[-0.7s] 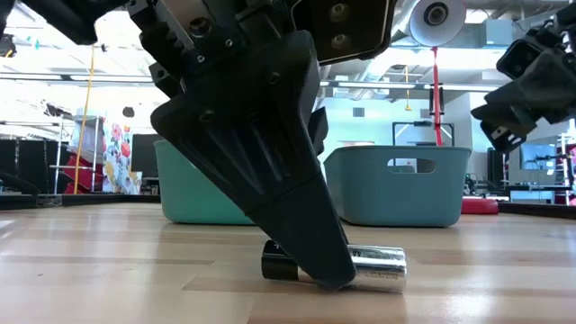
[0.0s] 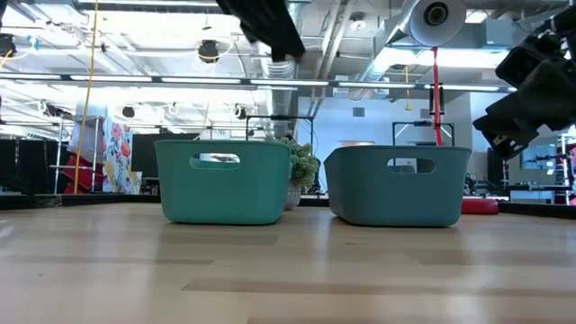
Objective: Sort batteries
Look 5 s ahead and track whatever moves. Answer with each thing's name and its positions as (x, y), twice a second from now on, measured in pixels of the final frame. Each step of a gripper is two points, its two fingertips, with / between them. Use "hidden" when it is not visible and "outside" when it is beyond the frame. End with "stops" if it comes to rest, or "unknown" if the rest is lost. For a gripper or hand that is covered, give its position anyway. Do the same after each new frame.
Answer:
robot's left gripper: (302, 61)/(302, 58) (285, 98)/(284, 97) (249, 162)/(248, 161) (241, 190)/(239, 189) (244, 196)/(242, 196) (251, 187)/(249, 187) (247, 177)/(243, 179) (248, 177)/(244, 179) (259, 174)/(255, 173) (257, 123)/(256, 120) (184, 94)/(181, 88)
robot's right gripper: (486, 117)/(475, 129) (454, 104)/(447, 115) (453, 109)/(447, 119) (453, 109)/(447, 120) (452, 106)/(446, 116) (455, 122)/(449, 130) (453, 127)/(447, 134) stops

